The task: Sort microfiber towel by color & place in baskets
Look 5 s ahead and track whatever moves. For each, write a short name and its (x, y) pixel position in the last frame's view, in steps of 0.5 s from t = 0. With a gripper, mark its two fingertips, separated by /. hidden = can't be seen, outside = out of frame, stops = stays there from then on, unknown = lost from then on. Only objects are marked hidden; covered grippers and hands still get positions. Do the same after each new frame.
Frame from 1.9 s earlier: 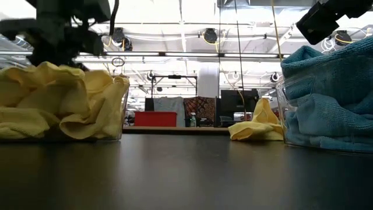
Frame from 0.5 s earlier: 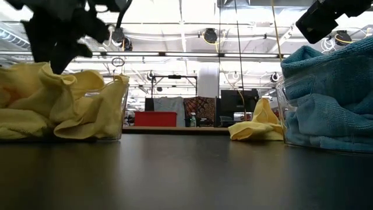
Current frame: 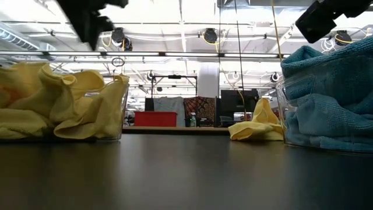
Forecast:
yellow microfiber towel: (259, 124) (259, 124) (259, 124) (259, 124) (257, 129) (256, 106) (256, 75) (257, 52) (262, 59) (266, 65) (263, 57)
blue microfiber towel: hidden hidden hidden hidden hidden hidden hidden (252, 106) (255, 109) (258, 112) (256, 107)
robot's left gripper: (91, 51)/(81, 43) (164, 20)/(157, 13) (202, 55)/(197, 52) (222, 67)/(219, 66) (222, 67)/(219, 66) (221, 68)/(219, 65) (227, 61)/(226, 57) (231, 54)/(232, 48) (231, 53)/(231, 50) (228, 55)/(232, 50) (229, 50)/(235, 39)
robot's right gripper: (322, 8)/(303, 25) (283, 27)/(277, 35) (259, 73)/(258, 73) (252, 105)/(253, 103) (253, 137)/(254, 133) (244, 125)/(244, 124) (238, 49)/(238, 49) (257, 52)/(257, 52) (267, 64)/(267, 64) (264, 56)/(264, 57) (260, 47)/(260, 50)

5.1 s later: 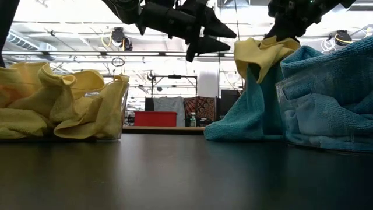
yellow microfiber towel: (263, 56) (256, 40) (256, 41) (225, 37) (194, 32) (162, 28) (77, 29) (58, 48) (52, 79) (50, 92) (48, 88)
blue microfiber towel: (255, 107) (252, 100) (252, 100) (246, 111) (240, 122) (234, 132) stops
robot's left gripper: (230, 47)/(236, 36) (229, 48)/(235, 36) (236, 44)/(240, 29) (250, 26)/(250, 25) outside outside outside (66, 9)/(66, 9) (77, 84)/(77, 84) (61, 121)/(60, 121) (71, 113)/(61, 107)
robot's right gripper: (260, 47)/(260, 49) (252, 32)/(252, 33) (253, 33)/(253, 34) (258, 42)/(258, 44) (275, 58)/(274, 67) (278, 64)/(279, 72) (278, 64)/(278, 71) (273, 59)/(274, 68) (277, 58)/(277, 68) (271, 55)/(272, 65) (270, 54)/(270, 64)

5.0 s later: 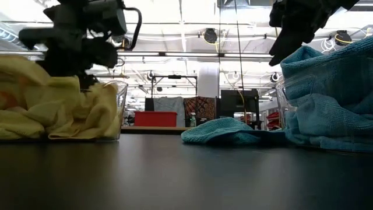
yellow microfiber towel: (48, 88) (48, 85) (48, 82) stops
blue microfiber towel: (234, 132) (235, 133) (235, 134) (235, 134) (233, 133) (226, 93) (256, 26) (316, 14) (345, 31) (351, 49) (348, 65)
robot's left gripper: (71, 113)/(61, 107) (105, 62)/(94, 43) (135, 24)/(128, 3) (156, 7)/outside (166, 5)/outside (172, 13)/outside (185, 18)/(188, 5) (182, 28)/(185, 18) (180, 33)/(184, 23) (178, 31)/(181, 21) (163, 32)/(166, 24)
robot's right gripper: (270, 54)/(270, 64) (245, 61)/(245, 73) (235, 110)/(238, 116) (243, 136)/(244, 137) (235, 136)/(235, 136) (229, 87)/(229, 87) (250, 13)/(250, 13) outside (368, 27)/(368, 27) (345, 56)/(345, 56) (352, 93)/(352, 93)

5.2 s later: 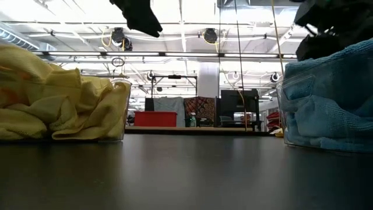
blue microfiber towel: (347, 71) (343, 74) (344, 67) (344, 60) stops
robot's left gripper: (159, 36)/(162, 30) (147, 32)/(149, 29) (135, 23)/(138, 21) (126, 34)/(130, 34) (112, 60)/(116, 61) (98, 85)/(103, 86) (88, 101)/(95, 102) (85, 114)/(93, 115) (85, 122)/(95, 122) (75, 129)/(75, 129) (105, 96)/(105, 96)
robot's right gripper: (344, 108)/(344, 108) (340, 134)/(340, 134) (347, 92)/(340, 101) (342, 26)/(326, 51) (325, 21)/(316, 43) outside/(304, 25) outside/(303, 21) outside/(296, 17) outside/(291, 10) outside/(284, 5) outside/(276, 0)

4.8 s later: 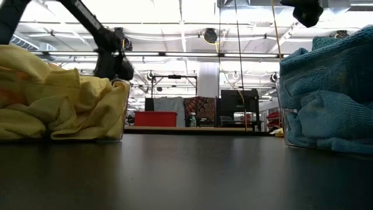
yellow microfiber towel: hidden hidden hidden hidden (115, 124) (118, 123) (129, 100) (131, 61) (132, 22) (83, 6) (72, 17)
robot's left gripper: (91, 114)/(91, 114) (124, 71)/(124, 71) (125, 65)/(127, 63) (90, 107)/(99, 107) (87, 128)/(96, 130) (98, 132)/(98, 132) (127, 91)/(127, 91) (144, 36)/(144, 36) outside outside outside
robot's right gripper: outside/(282, 2) outside/(254, 17) (227, 14)/(225, 33) (231, 9)/(227, 29) (231, 9)/(227, 29) (231, 10)/(228, 30) (230, 13)/(226, 32) (229, 14)/(227, 31) (230, 18)/(227, 35) (232, 24)/(229, 39) (231, 24)/(229, 39)

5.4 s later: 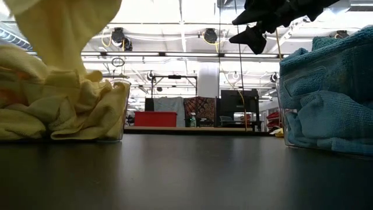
yellow microfiber towel: (48, 79) (48, 79) (48, 83) (50, 88) (50, 87) (49, 85) (49, 83) (49, 83) (47, 82) (44, 81) (44, 80)
yellow microfiber towel: (64, 26) (64, 46) (63, 73) (64, 81) (65, 79) (65, 75) (65, 72) (65, 72) (64, 72) (61, 70) (60, 70)
robot's left gripper: outside (78, 40)/(77, 40) (63, 91)/(62, 91) (74, 117)/(73, 117) (79, 103)/(63, 93) (103, 62)/(90, 52) (97, 69)/(91, 67) (65, 111)/(56, 109) (67, 136)/(61, 132) (67, 141)/(63, 139) (76, 130)/(76, 130)
robot's right gripper: (233, 24)/(230, 40) (233, 24)/(230, 40) (232, 25)/(230, 40) (233, 29)/(230, 43) (238, 44)/(236, 56) (233, 47)/(232, 59) (226, 60)/(225, 72) (227, 51)/(226, 64) (226, 48)/(225, 62) (229, 45)/(226, 60) (223, 39)/(221, 54)

